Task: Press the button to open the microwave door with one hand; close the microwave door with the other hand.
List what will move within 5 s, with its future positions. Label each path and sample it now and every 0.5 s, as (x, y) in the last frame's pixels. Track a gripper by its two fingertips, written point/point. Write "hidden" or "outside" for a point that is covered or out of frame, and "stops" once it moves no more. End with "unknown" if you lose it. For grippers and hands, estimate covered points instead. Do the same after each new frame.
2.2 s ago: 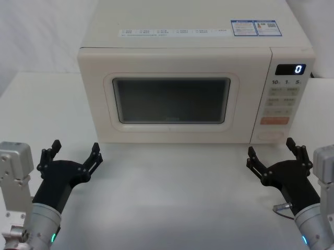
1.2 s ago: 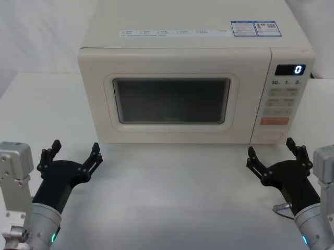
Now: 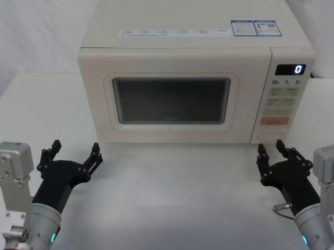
right gripper: (261, 145)/(279, 141) (270, 146)/(274, 145) (271, 144)/(275, 143) (272, 142)/(276, 141) (272, 140)/(277, 139) (269, 140)/(273, 139) (266, 140)/(270, 139) (264, 139)/(268, 138) (266, 136)/(270, 135) stops

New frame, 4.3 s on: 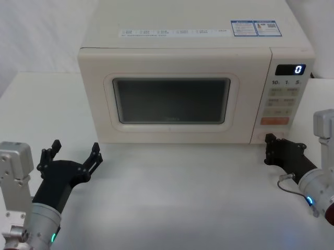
cream microwave door with window: (174, 97) (174, 97) (174, 97) (174, 97) (173, 97) (173, 96) (171, 118) (133, 152) (119, 155) (106, 158) (100, 159)
right gripper: (268, 135)/(272, 135) (268, 136)/(272, 135) (269, 136)/(273, 135) (267, 135)/(272, 134) (266, 133)/(271, 133) (266, 132)/(270, 132) (265, 132)/(269, 131) (266, 133)/(270, 132) (274, 133)/(278, 132) (282, 133)/(286, 132) (309, 120)/(313, 119)

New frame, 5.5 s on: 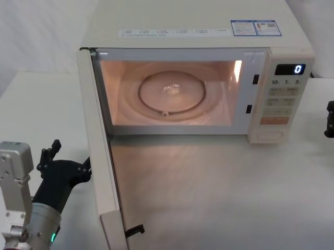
cream microwave door with window: (100, 159) (100, 159) (100, 159) (100, 159) (100, 159) (100, 159) (100, 159) (100, 159) (100, 159) (100, 159) (113, 155)
left gripper: (57, 142)/(96, 144) (57, 142)/(96, 144) (57, 142)/(96, 144) (57, 142)/(96, 144) (57, 142)/(96, 144) (58, 142)/(95, 144) (64, 141)/(89, 143) (71, 142)/(81, 143) (72, 141)/(76, 142) (64, 134)/(68, 135) (78, 132)/(83, 134)
right gripper: (330, 103)/(333, 102) (330, 102)/(333, 101) (324, 102)/(333, 100) (318, 103)/(333, 100) (313, 104)/(333, 100) stops

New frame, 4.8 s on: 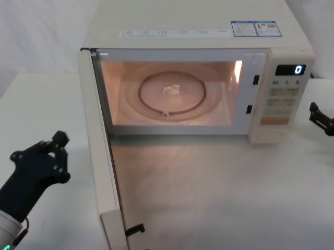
cream microwave door with window: (100, 159) (132, 149) (159, 132) (173, 109) (175, 101) (175, 103) (175, 103) (175, 102) (175, 101) (174, 99) (174, 98)
left gripper: (59, 133)/(65, 134) (106, 132)/(111, 134) (152, 118)/(157, 120) (192, 92)/(196, 94) (224, 77)/(228, 78) (247, 73)/(251, 75) (254, 78)/(258, 81) (253, 79)/(257, 82) (252, 77)/(256, 80) (247, 70)/(251, 73) (244, 68)/(248, 70)

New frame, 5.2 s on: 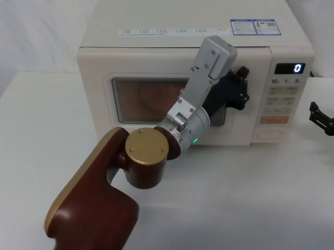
left gripper: (243, 68)/(247, 70) (242, 67)/(246, 69) (248, 66)/(253, 68) (226, 94)/(230, 97) (173, 112)/(177, 114) (128, 125)/(132, 126) (82, 137)/(86, 138) (56, 143)/(60, 143) (55, 139)/(63, 139) (51, 138)/(67, 138) (46, 137)/(72, 137)

